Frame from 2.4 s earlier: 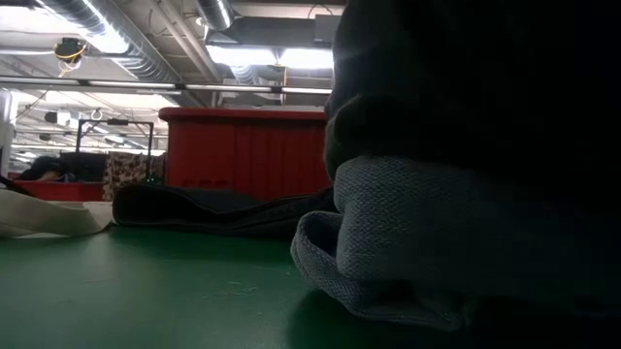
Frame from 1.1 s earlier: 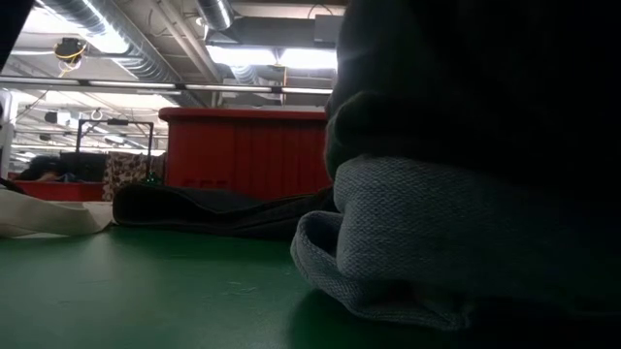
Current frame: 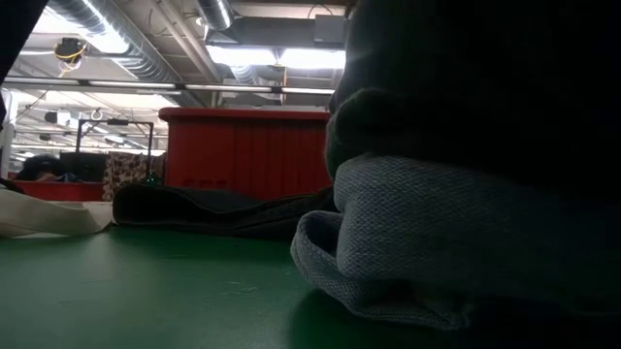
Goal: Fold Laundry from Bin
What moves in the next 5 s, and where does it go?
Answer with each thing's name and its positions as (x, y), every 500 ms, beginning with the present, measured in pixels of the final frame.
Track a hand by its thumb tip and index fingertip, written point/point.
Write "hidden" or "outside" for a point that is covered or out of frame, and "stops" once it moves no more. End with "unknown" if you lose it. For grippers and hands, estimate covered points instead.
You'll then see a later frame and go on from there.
hand: outside outside outside (303, 4)/(280, 10) (304, 8)/(287, 19) outside outside outside outside (329, 6)/(315, 12) (314, 9)/(299, 7)

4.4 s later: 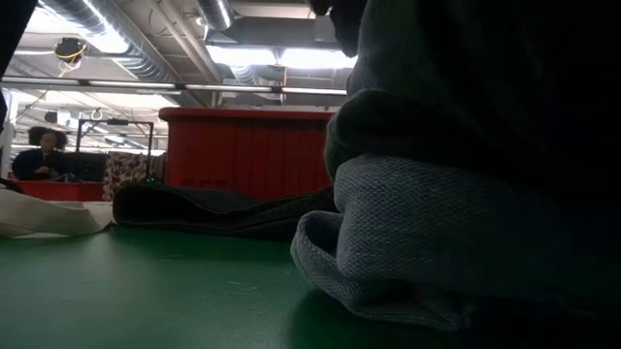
hand: (333, 6)/(319, 14) (314, 8)/(300, 6) (311, 12)/(297, 13) (307, 17)/(294, 21) (307, 20)/(294, 28) (315, 18)/(304, 29) (329, 10)/(319, 17) (325, 15)/(311, 17) (310, 74)/(295, 82) (314, 43)/(302, 53) (311, 29)/(298, 38)

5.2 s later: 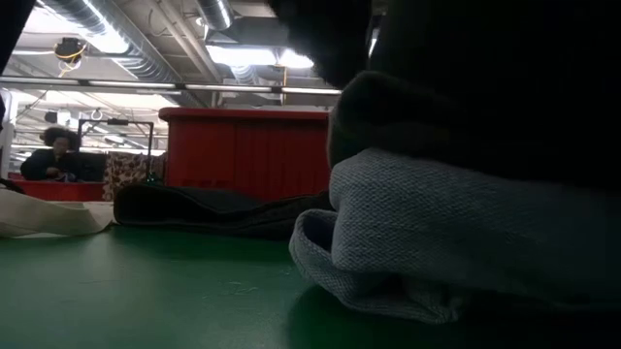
folded dark green garment: (472, 132) (472, 132) (472, 132) (472, 132) (472, 132) (470, 158) stops
black jeans: (477, 49) (476, 50) (483, 51) (492, 52) (501, 52) (497, 98) (497, 111) (500, 110) (505, 106) (507, 106) (508, 112)
hand: (306, 32)/(291, 41) (307, 44)/(294, 55) outside outside outside outside outside outside outside outside outside

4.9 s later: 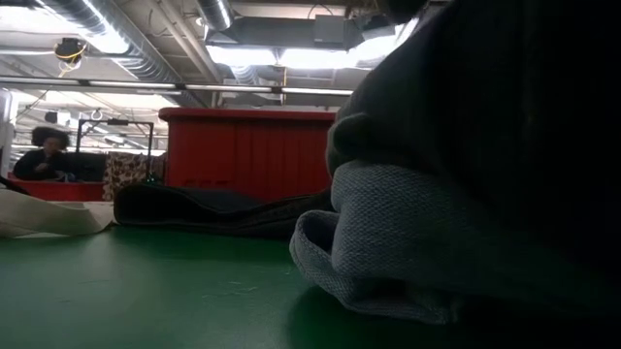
black jeans: (508, 111) (508, 116) (509, 128) (511, 132) (510, 122) (509, 116) (508, 114) (508, 109) (508, 99) (508, 91) (508, 92)

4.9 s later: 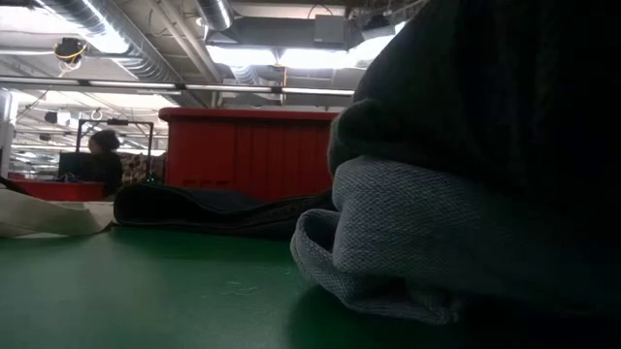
folded light blue jeans: (461, 240) (461, 241) (461, 238) (450, 239) (439, 239) (435, 239) stops
folded dark green garment: (472, 149) (472, 153) (472, 142) (459, 155) (446, 167) (441, 172) stops
black jeans: (508, 91) (505, 96) (508, 80) (491, 87) (473, 95) (464, 98) (463, 98) (463, 98) (463, 98) (459, 95) (455, 92)

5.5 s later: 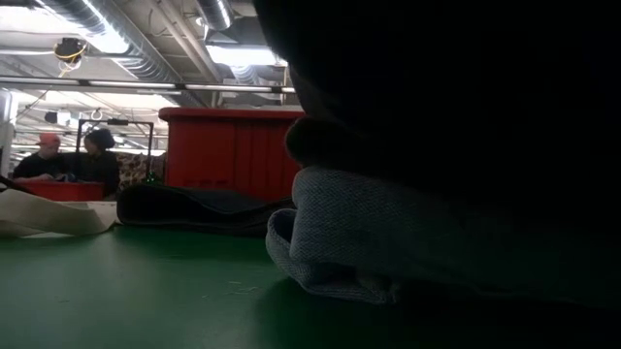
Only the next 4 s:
folded dark green garment: (438, 168) (436, 169) (434, 170) (432, 171) (431, 175) stops
black jeans: (451, 89) (450, 91) (449, 94) (448, 96) (446, 107) (444, 116) stops

